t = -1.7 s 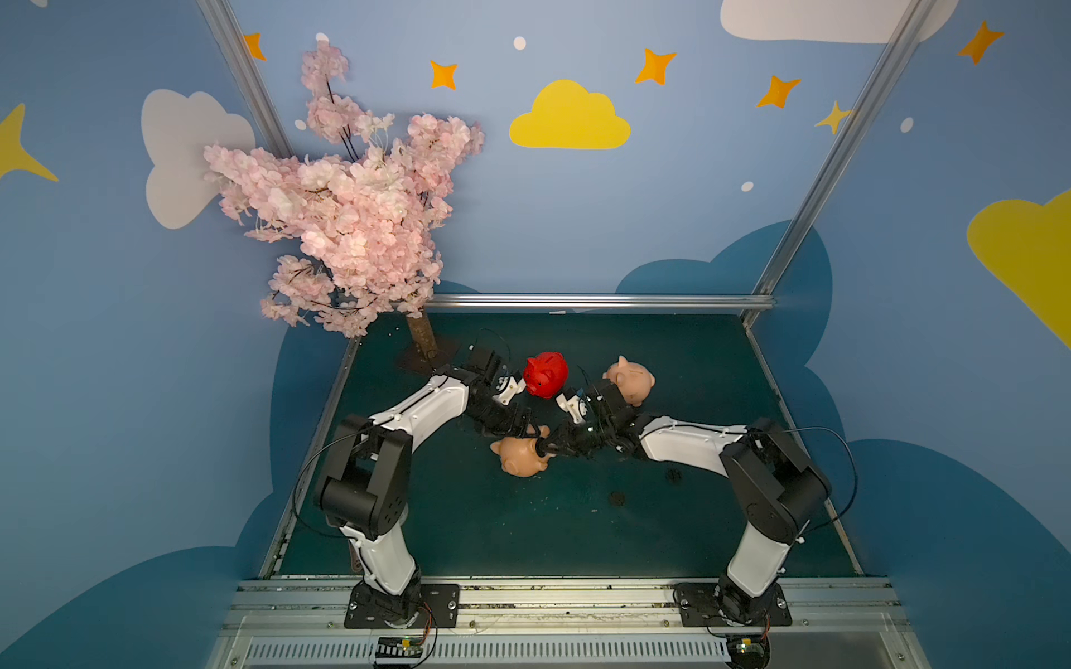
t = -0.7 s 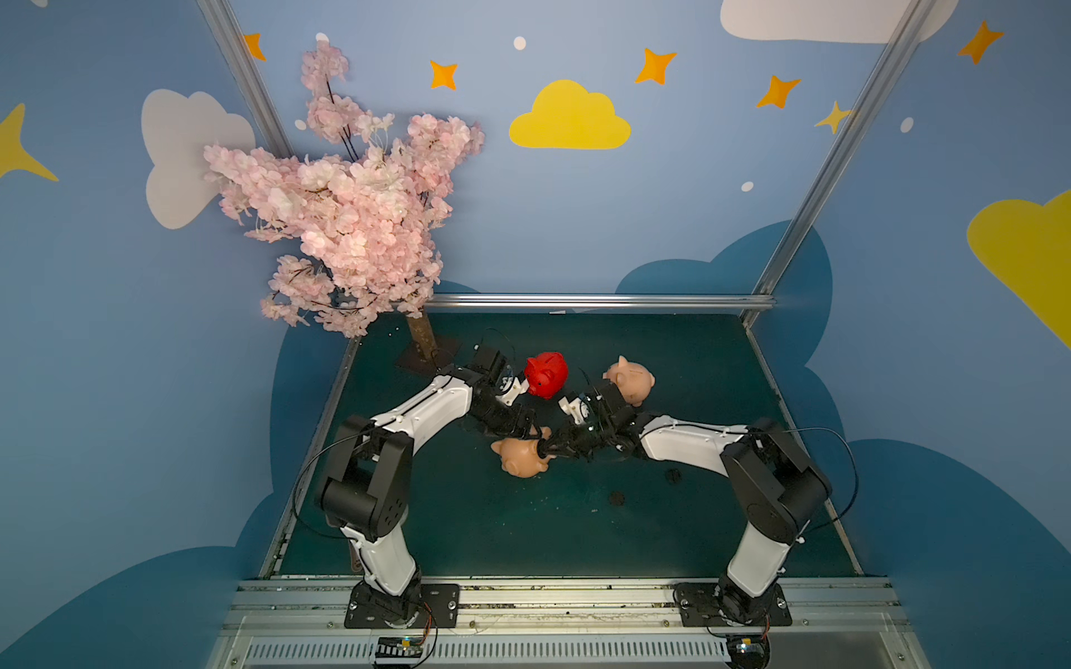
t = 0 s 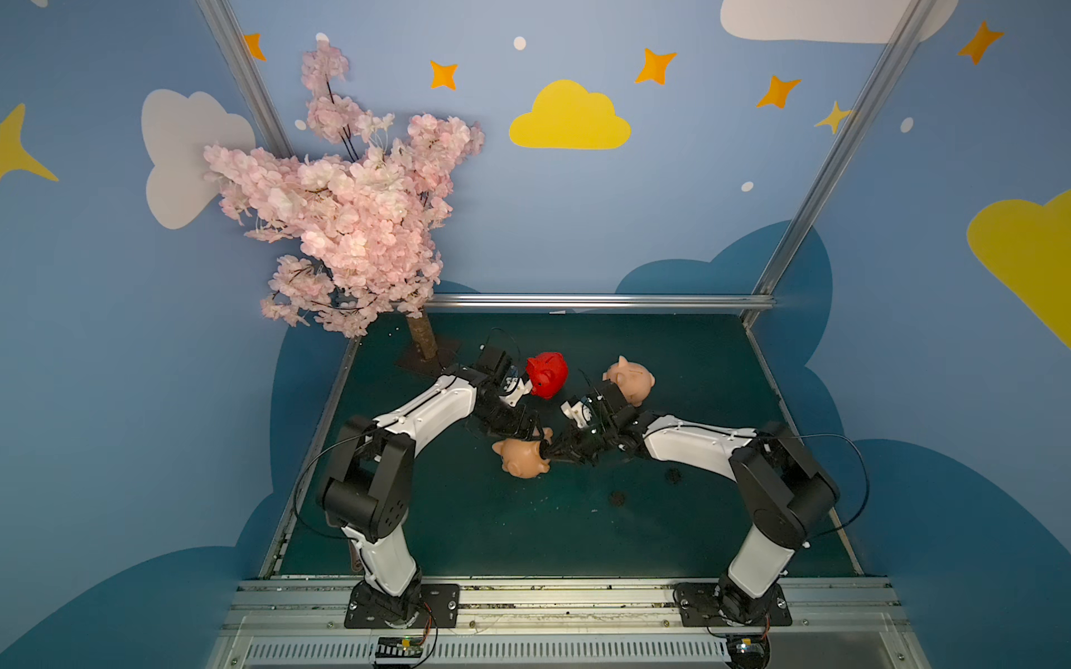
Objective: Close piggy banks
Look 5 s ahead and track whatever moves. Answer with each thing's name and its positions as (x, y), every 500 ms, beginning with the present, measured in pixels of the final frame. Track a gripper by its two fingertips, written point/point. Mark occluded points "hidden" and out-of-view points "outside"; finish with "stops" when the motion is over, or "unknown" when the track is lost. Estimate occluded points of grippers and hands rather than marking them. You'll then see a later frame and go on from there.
tan piggy bank: (524, 455) (527, 463) (530, 469) (528, 466) (516, 454) (503, 435) (497, 422) stops
left gripper: (542, 437)/(515, 442) (551, 447)/(521, 450) (554, 457)/(525, 456) (551, 460)/(521, 454) (539, 453)/(507, 443) (521, 422)/(490, 416) (509, 388)/(478, 387) (520, 369)/(494, 371) (542, 364)/(522, 370) (556, 371)/(536, 381) (559, 373)/(539, 385)
right gripper: (547, 447)/(551, 458) (566, 443)/(570, 452) (587, 438)/(590, 446) (597, 437)/(601, 445) (600, 435)/(604, 444) (603, 435)/(606, 443) (606, 434)/(610, 442) (611, 432)/(614, 441) (616, 430)/(619, 439) (626, 427)/(629, 436) (629, 426)/(633, 435)

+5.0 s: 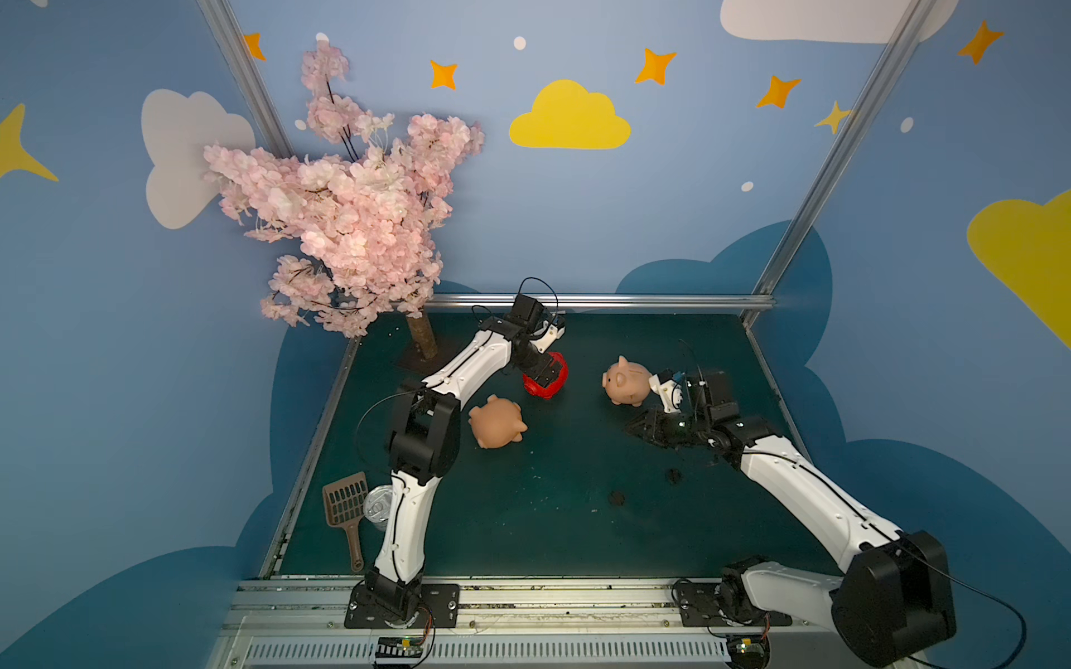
red piggy bank: (546, 375) (546, 375) (544, 376) (553, 391) (569, 428) (571, 465) (562, 467) (550, 469) (542, 468) stops
left gripper: (559, 373)/(539, 385) (559, 374)/(539, 386) (558, 375)/(538, 388) (565, 383)/(547, 395) (577, 413)/(553, 420) (572, 447)/(542, 457) (559, 447)/(528, 460) (551, 449)/(518, 463) (540, 452)/(507, 463) (512, 450)/(479, 462) (514, 434)/(480, 436)

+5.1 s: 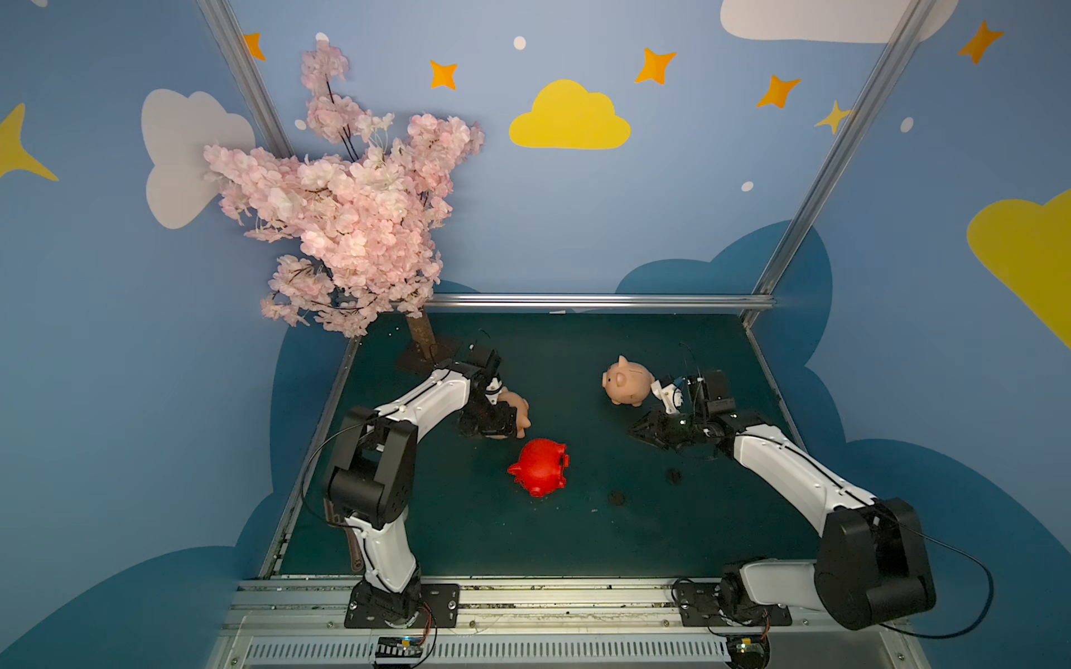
tan piggy bank: (505, 413) (520, 378) (525, 380) stops
black round plug: (616, 498) (616, 498) (616, 498) (616, 498) (616, 498) (616, 498) (616, 498) (616, 498) (614, 492) (611, 471) (609, 467)
left gripper: (514, 432)/(480, 433) (529, 393)/(495, 396) (534, 385)/(505, 390) (528, 407)/(496, 412) (524, 413)/(491, 419) (522, 415)/(489, 421) (522, 415)/(489, 422) (522, 417)/(489, 423) (524, 419)/(492, 425) (530, 418)/(504, 427) (554, 446)/(527, 456)
right gripper: (631, 426)/(634, 437) (624, 443)/(629, 453) (616, 475)/(627, 482) (611, 494)/(624, 496) (609, 497)/(624, 498) (609, 498)/(624, 498) (609, 498)/(622, 498) (609, 496)/(621, 498) (609, 490)/(620, 492) (609, 468)/(614, 475) (609, 464)/(611, 472)

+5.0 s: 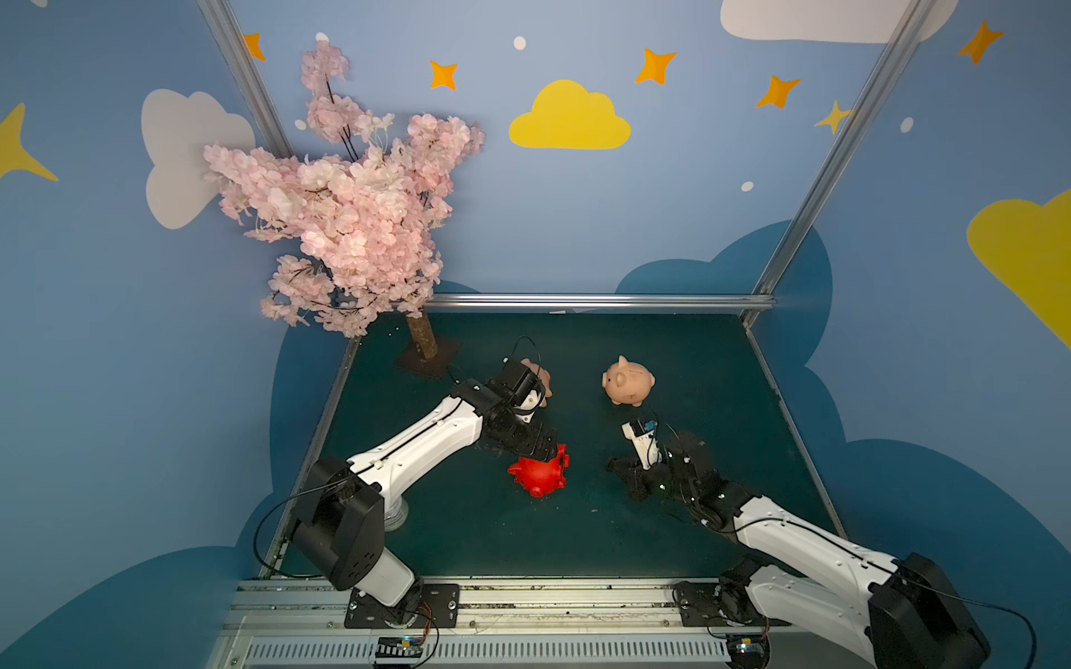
black round plug: (609, 467) (604, 463) (597, 463) (582, 469) (574, 466) (566, 465) stops
right gripper: (609, 463)/(611, 472) (604, 460)/(606, 468) (599, 460)/(599, 468) (585, 465)/(584, 474) (577, 462)/(576, 471) (569, 460)/(567, 470) stops

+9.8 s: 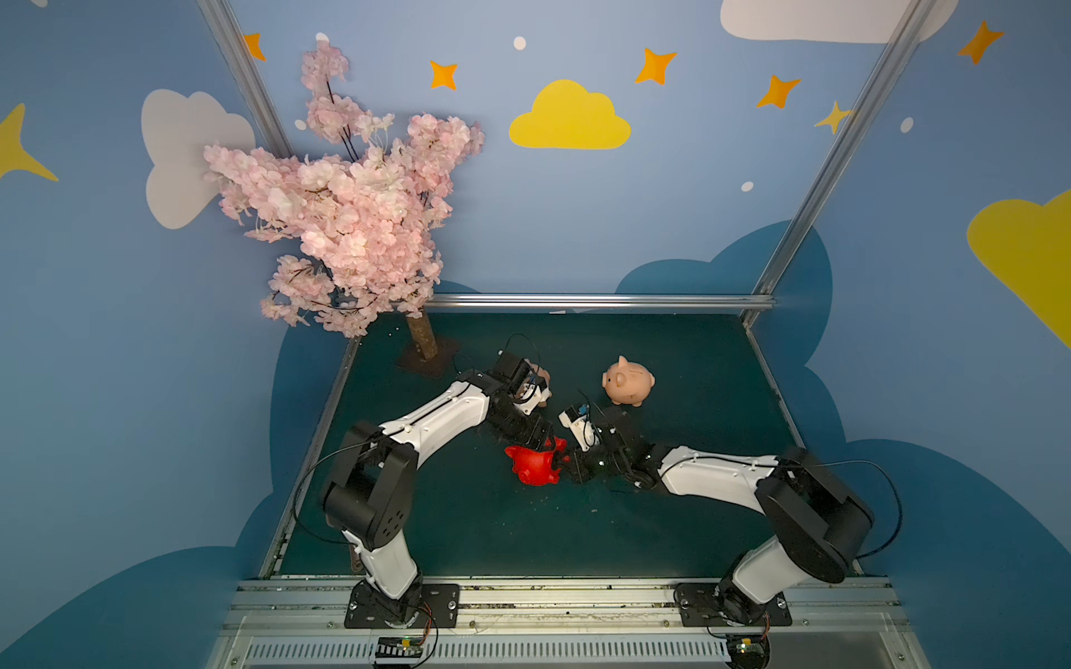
left gripper: (552, 448)/(524, 450) (552, 448)/(524, 450) (552, 448)/(524, 450) (552, 448)/(524, 450) (553, 450)/(525, 451) (556, 455)/(528, 456) (560, 461)/(531, 460) (563, 466)/(534, 463) (564, 468)/(534, 463) (567, 462)/(534, 457) (569, 457)/(535, 448)
right gripper: (561, 457)/(559, 467) (559, 457)/(560, 467) (558, 457)/(560, 467) (558, 456)/(561, 467) (563, 453)/(566, 465) (579, 446)/(582, 457) (594, 440)/(598, 450) (606, 435)/(610, 445) stops

